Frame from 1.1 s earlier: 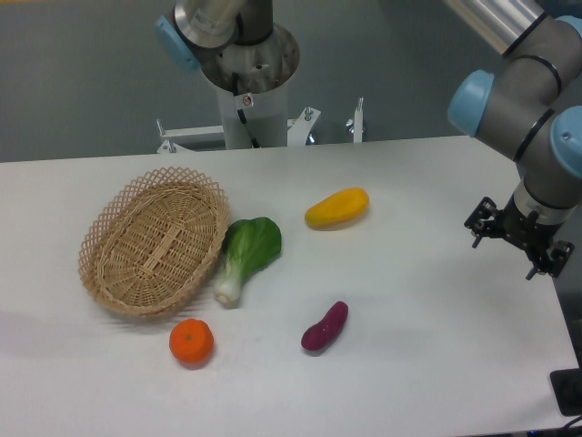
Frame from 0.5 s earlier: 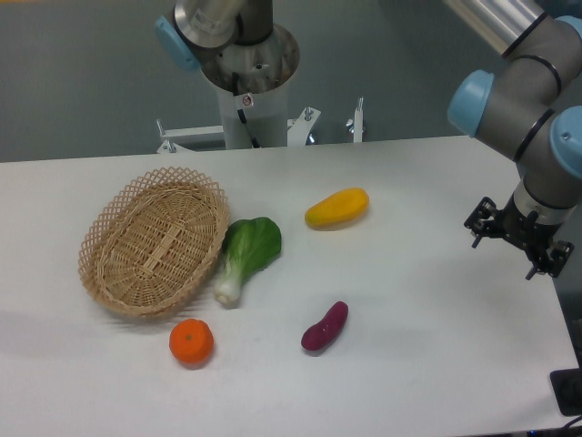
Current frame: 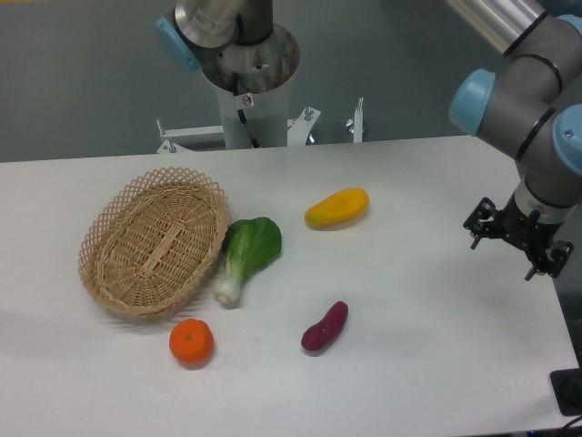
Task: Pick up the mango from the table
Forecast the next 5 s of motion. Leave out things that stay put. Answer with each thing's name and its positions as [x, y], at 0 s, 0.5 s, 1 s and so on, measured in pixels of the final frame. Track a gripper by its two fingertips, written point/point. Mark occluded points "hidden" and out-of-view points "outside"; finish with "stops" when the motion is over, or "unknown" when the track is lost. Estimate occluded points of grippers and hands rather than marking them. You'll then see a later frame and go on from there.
yellow mango: [336, 208] [336, 208] [336, 208] [336, 208] [336, 208] [336, 208] [337, 209] [340, 209] [371, 217] [418, 233] [460, 249]
gripper: [527, 274]/[477, 246] [490, 260]/[444, 231] [419, 240]/[385, 205] [373, 227]/[346, 191] [353, 221]/[329, 184] [349, 229]/[325, 193] [339, 230]/[316, 194] [333, 220]/[323, 206] [358, 229]/[346, 216] [422, 249]/[406, 237] [469, 265]/[451, 253]

